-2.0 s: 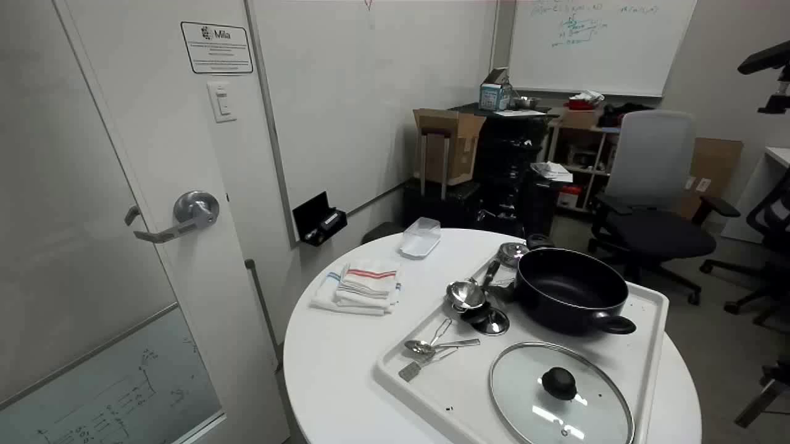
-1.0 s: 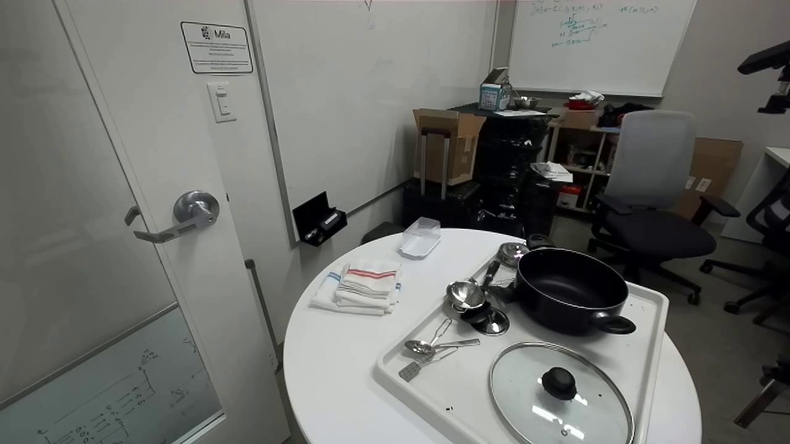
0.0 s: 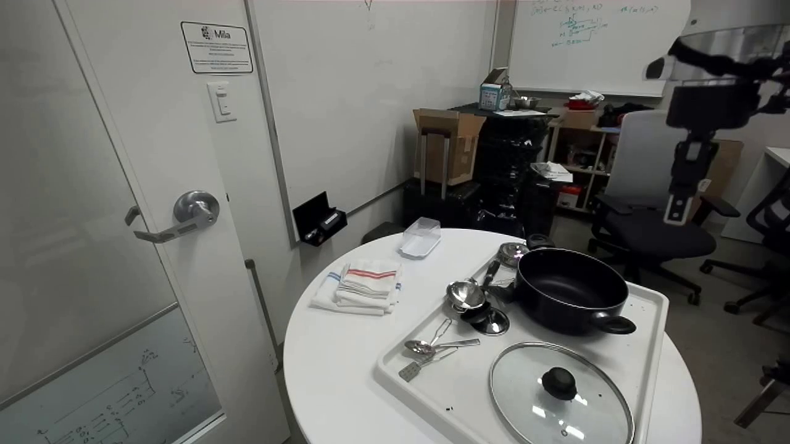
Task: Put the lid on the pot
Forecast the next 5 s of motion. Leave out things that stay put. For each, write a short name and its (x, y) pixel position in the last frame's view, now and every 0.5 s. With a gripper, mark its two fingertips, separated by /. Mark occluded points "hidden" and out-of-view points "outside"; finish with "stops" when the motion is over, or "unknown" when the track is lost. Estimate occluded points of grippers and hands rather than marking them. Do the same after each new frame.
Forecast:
glass lid with black knob: (560, 396) (560, 396) (560, 396) (560, 396) (560, 396) (560, 396) (556, 392) (554, 392) (554, 386) (551, 348) (552, 303)
gripper: (679, 202)/(671, 221) (639, 263)/(627, 289) (609, 310)/(596, 341) (590, 341)/(577, 376) (576, 355)/(563, 389) (566, 364)/(554, 397) (556, 368)/(548, 387) (554, 369)/(547, 387) (556, 359)/(547, 377) (554, 320)/(544, 334) (556, 278)/(542, 287)

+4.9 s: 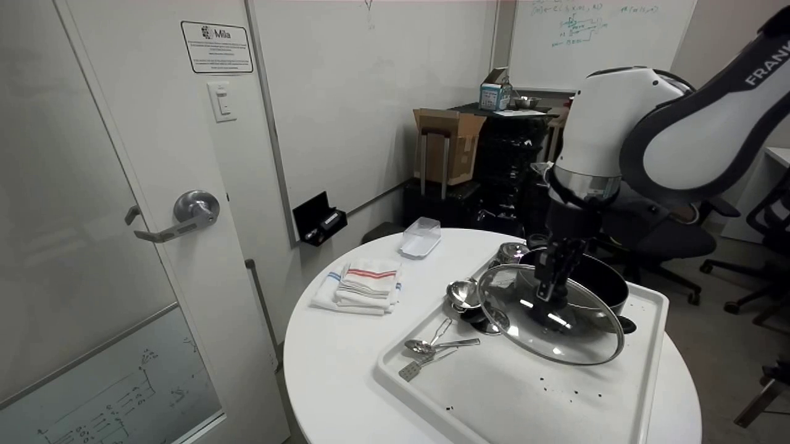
glass lid with black knob: (551, 312) (556, 279) (562, 261) (566, 262) (569, 266) (571, 270) (572, 272) (573, 272) (574, 272) (577, 272) (580, 271)
gripper: (555, 289)/(542, 298) (562, 255)/(546, 260) (572, 242)/(553, 245) (577, 246)/(557, 247) (577, 252)/(557, 253) (580, 255)/(560, 256) (581, 257)/(561, 257) (582, 258)/(562, 258) stops

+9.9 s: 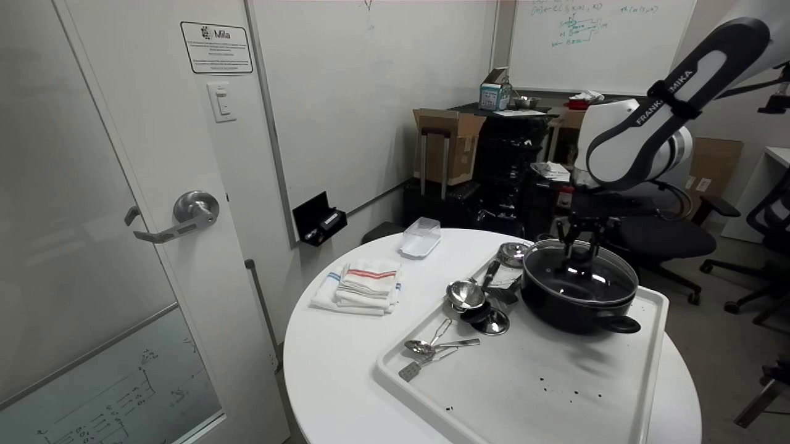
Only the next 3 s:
gripper: (589, 257)/(569, 257) (590, 259)/(570, 259) (589, 260)/(569, 260) (585, 260)/(565, 260) (582, 261)/(562, 261) (575, 263)/(555, 262) (578, 259)/(546, 258)

